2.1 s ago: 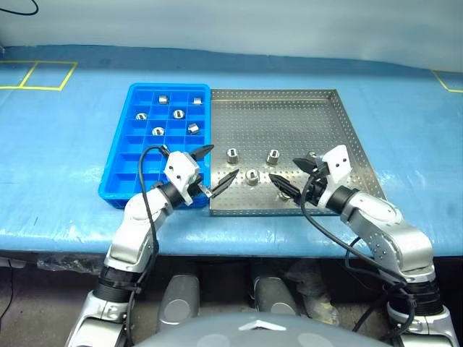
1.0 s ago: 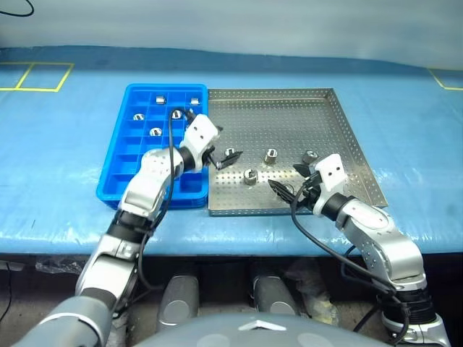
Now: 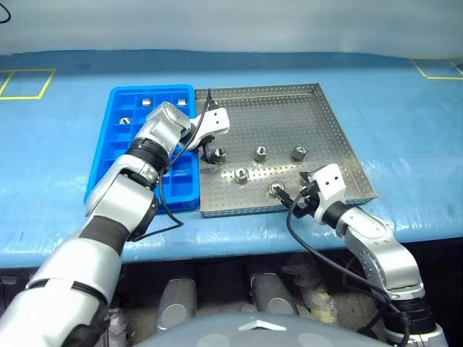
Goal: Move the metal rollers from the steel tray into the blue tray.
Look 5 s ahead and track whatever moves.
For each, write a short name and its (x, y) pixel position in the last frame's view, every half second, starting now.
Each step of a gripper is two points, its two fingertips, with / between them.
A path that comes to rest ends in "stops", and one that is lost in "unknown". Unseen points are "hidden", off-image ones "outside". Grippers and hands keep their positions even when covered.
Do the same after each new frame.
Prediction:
metal roller: (220, 155) (223, 153) (211, 131) (152, 92) hidden hidden (147, 142) (122, 153) (109, 159) (109, 157) (130, 145)
metal roller: (242, 176) (240, 175) (242, 175) (259, 178) (259, 180) (259, 182) (260, 182) (239, 180) (230, 179) (219, 165) (205, 116)
metal roller: (260, 154) (259, 153) (261, 154) (280, 158) (282, 159) (284, 160) (285, 160) (262, 154) (252, 152) (253, 152) (266, 155)
metal roller: (299, 153) (297, 153) (299, 154) (320, 161) (322, 162) (324, 163) (326, 164) (300, 154) (289, 150) (287, 150) hidden
metal roller: (310, 179) (308, 178) (310, 179) (331, 189) (333, 190) (334, 191) hidden (313, 181) (302, 175) (300, 175) hidden
metal roller: (277, 189) (275, 188) (274, 188) hidden hidden hidden (299, 195) (278, 189) (269, 186) (270, 187) (282, 190)
left gripper: (216, 142)/(221, 160) (220, 145)/(225, 158) (207, 126)/(216, 134) (146, 88)/(161, 92) (144, 114)/(163, 116) (155, 131)/(177, 134) (221, 120)/(244, 134) (245, 147)/(261, 164) (231, 164)/(248, 176) (216, 158)/(232, 167) (186, 117)/(207, 118)
right gripper: (274, 187)/(299, 172) (275, 187)/(300, 173) (270, 186)/(294, 171) (242, 184)/(263, 167) (244, 180)/(265, 164) (246, 173)/(269, 159) (255, 155)/(280, 146) (277, 161)/(305, 155) (279, 167)/(309, 161) (274, 165)/(302, 159) (252, 163)/(277, 153)

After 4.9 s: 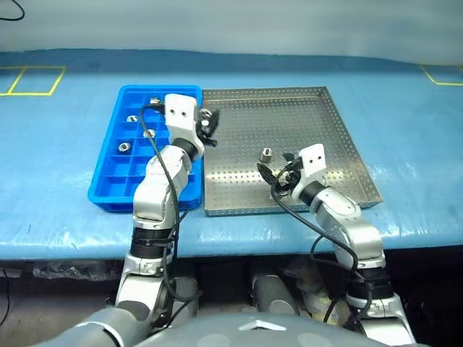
metal roller: (124, 147) (152, 137) hidden (137, 144) (76, 172) (56, 188) (64, 181) (71, 176) (72, 174) (109, 155) (134, 143)
metal roller: (205, 116) hidden hidden (128, 182) (78, 214) (61, 230) (68, 224) (73, 219) (74, 218) (106, 195) (127, 181)
metal roller: (266, 155) hidden hidden (286, 160) hidden hidden hidden hidden hidden hidden hidden
metal roller: hidden (330, 166) (332, 167) hidden (264, 145) (247, 142) (255, 143) (260, 145) (260, 145) hidden (315, 160)
metal roller: hidden (341, 194) (343, 195) (327, 188) (279, 168) (263, 163) (270, 166) (274, 167) (276, 167) hidden hidden
metal roller: (282, 190) hidden hidden (289, 195) (248, 182) (234, 181) (240, 181) (245, 182) (245, 182) (272, 189) (286, 194)
left gripper: (198, 108)/(219, 110) (139, 151)/(157, 150) (154, 133)/(178, 133) (190, 114)/(217, 115) (231, 133)/(252, 136) (213, 137)/(227, 139) (213, 134)/(229, 136) (214, 146)/(231, 150) (209, 145)/(226, 147) (182, 136)/(201, 137) (155, 140)/(173, 140)
right gripper: (257, 163)/(282, 154) (235, 163)/(258, 151) (244, 161)/(267, 150) (267, 161)/(294, 152) (297, 169)/(331, 166) (300, 169)/(333, 166) (290, 165)/(323, 160) (287, 166)/(320, 160) (284, 166)/(317, 160) (252, 161)/(278, 148) (234, 163)/(255, 147)

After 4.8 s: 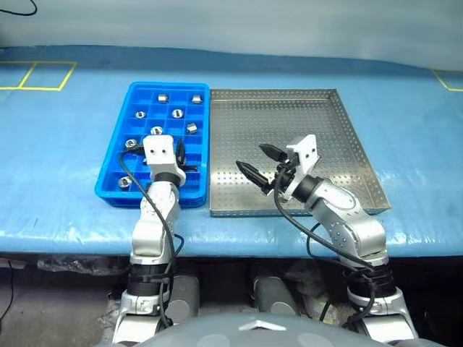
metal roller: (131, 144) (139, 141) hidden hidden hidden hidden hidden (135, 142) (134, 142) (134, 142) (160, 134)
metal roller: (124, 182) (132, 179) (134, 178) (134, 177) (135, 177) (133, 178) (131, 179) (129, 179) (127, 180) (128, 180) (150, 171)
metal roller: hidden hidden hidden hidden hidden hidden hidden (209, 150) (214, 153) hidden (165, 170)
metal roller: (313, 159) (318, 161) (320, 162) (321, 162) (321, 163) (320, 162) (317, 161) (315, 160) (314, 160) (316, 160) (341, 173)
metal roller: hidden (330, 189) (332, 189) (332, 190) (333, 190) (331, 189) (329, 188) (326, 187) (325, 187) (326, 187) (349, 204)
metal roller: (286, 194) hidden hidden hidden hidden hidden hidden (289, 195) hidden hidden (323, 212)
left gripper: (161, 139)/(180, 139) (145, 142)/(163, 142) (142, 142)/(161, 142) (142, 140)/(163, 140) (144, 136)/(168, 135) (166, 126)/(185, 128) (188, 118)/(200, 125) (210, 111)/(216, 121) (215, 115)/(222, 121) (209, 108)/(215, 109) (176, 127)/(193, 125)
right gripper: (236, 160)/(258, 145) (230, 168)/(251, 150) (230, 170)/(251, 153) (230, 170)/(251, 153) (230, 171)/(251, 154) (230, 162)/(249, 149) (229, 151)/(247, 143) (229, 140)/(244, 137) (212, 147)/(220, 144) (203, 143)/(209, 140) (188, 136)/(194, 134)

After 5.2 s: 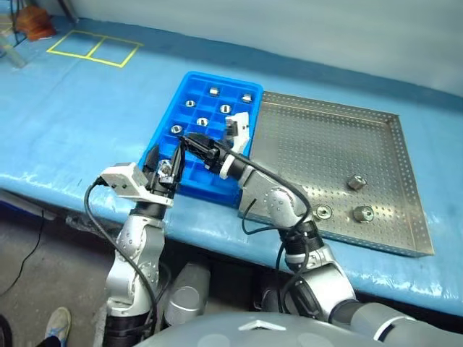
metal roller: (176, 129) (227, 124) (204, 124) (166, 131) (152, 134) (150, 135) (162, 132) (199, 126) (223, 123) (223, 122) (219, 122)
metal roller: (163, 166) hidden hidden (155, 167) hidden (140, 173) hidden (190, 157) (205, 154) stops
metal roller: (165, 170) hidden (187, 157) (199, 155) (202, 157) (204, 157) (206, 138) (208, 135) (221, 136) (231, 141) (227, 146)
metal roller: (357, 182) (408, 224) (385, 203) (346, 177) (332, 170) (331, 170) (342, 175) (377, 200) (403, 221) (402, 222) (399, 218)
metal roller: (363, 214) (408, 260) (388, 238) (353, 207) (342, 200) (340, 199) (350, 206) (381, 233) (402, 257) (402, 257) (399, 252)
metal roller: (323, 212) (362, 245) (346, 230) hidden hidden hidden hidden (344, 230) (357, 242) (357, 243) (354, 239)
left gripper: (157, 144)/(182, 141) (158, 141)/(176, 134) (182, 121)/(187, 117) (198, 119)/(203, 116) (204, 119)/(209, 118) (211, 119)/(215, 118) (159, 125)/(168, 117) (138, 139)/(159, 133) (152, 147)/(178, 151) (154, 144)/(180, 149) (176, 132)/(201, 140)
right gripper: (179, 137)/(187, 134) (179, 137)/(189, 134) (201, 136)/(208, 136) (202, 153)/(207, 151) (198, 151)/(202, 151) (201, 152)/(204, 153) (199, 133)/(205, 131) (200, 131)/(208, 128) (213, 132)/(222, 129) (225, 140)/(236, 134) (232, 130)/(255, 121)

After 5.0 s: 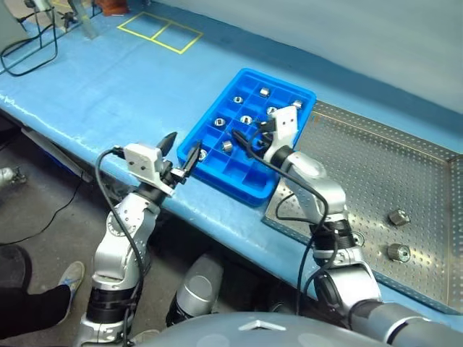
metal roller: (219, 122) (162, 133) (121, 147) (124, 145) (124, 145) (135, 141) (164, 132) (192, 126) (198, 125) (178, 128) (119, 147)
metal roller: (201, 155) hidden (113, 188) (116, 187) (116, 187) (127, 181) (151, 169) (176, 160) (182, 159) (164, 165) (112, 189)
metal roller: (227, 146) hidden (139, 166) (141, 165) (142, 165) hidden (177, 153) (202, 148) (208, 148) hidden (137, 168)
metal roller: (399, 218) hidden (301, 158) (301, 158) (295, 153) (255, 121) (234, 136) (227, 135) (233, 137) (214, 134) (159, 145)
metal roller: (399, 252) hidden (312, 185) (315, 187) (315, 187) hidden (352, 207) (375, 226) (382, 231) (367, 216) hidden
metal roller: (354, 239) (310, 209) (276, 193) (279, 194) (279, 194) (288, 197) (311, 208) (333, 220) hidden (320, 215) (277, 193)
left gripper: (176, 132)/(201, 140) (208, 131)/(229, 143) (216, 138)/(237, 149) (226, 151)/(245, 168) (223, 153)/(242, 171) (203, 147)/(226, 163) (190, 157)/(214, 172) (189, 158)/(212, 173) (190, 157)/(213, 172) (223, 147)/(242, 166) (242, 150)/(258, 171)
right gripper: (232, 130)/(255, 121) (286, 132)/(313, 130) (301, 138)/(325, 138) (293, 154)/(310, 152) (287, 153)/(302, 144) (242, 119)/(261, 114) (222, 135)/(238, 128) (216, 136)/(230, 128) (222, 137)/(237, 129) (252, 142)/(274, 131) (281, 162)/(305, 153)

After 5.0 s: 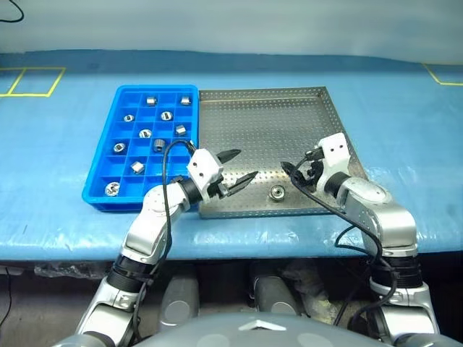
metal roller: (119, 147) (119, 147) (126, 145) (166, 131) (215, 124) (229, 122) (227, 122) (193, 125) (161, 134) (137, 140) (153, 134)
metal roller: (112, 189) (112, 189) (118, 185) (154, 169) (196, 156) (208, 154) (207, 154) (177, 160) (150, 171) (127, 179) (142, 173)
metal roller: (137, 168) (137, 168) (144, 165) (180, 153) (224, 147) (236, 146) (234, 146) (203, 148) (175, 155) (153, 160) (168, 155)
metal roller: (159, 145) (159, 145) (166, 144) (204, 136) (250, 134) hidden (262, 136) (231, 135) (203, 138) (180, 141) (196, 138)
metal roller: hidden (313, 183) (278, 150) (221, 151) (216, 161) (239, 164) (242, 171) (216, 172) hidden hidden (185, 177)
metal roller: (277, 193) (276, 192) (281, 194) hidden hidden hidden hidden (333, 221) (306, 203) (274, 170) (239, 147)
left gripper: (242, 150)/(258, 171) (237, 159)/(254, 179) (216, 154)/(236, 171) (175, 161)/(199, 176) (152, 160)/(177, 172) (163, 156)/(188, 169) (182, 154)/(204, 170) (215, 155)/(234, 174) (214, 155)/(233, 173) (210, 156)/(229, 173) (194, 160)/(215, 176)
right gripper: (281, 162)/(305, 153) (297, 184)/(316, 171) (264, 151)/(281, 141) (211, 155)/(224, 141) (206, 168)/(219, 152) (228, 170)/(242, 155) (236, 172)/(250, 155) (285, 184)/(300, 170) (281, 188)/(295, 176) (265, 173)/(281, 162) (231, 151)/(246, 140)

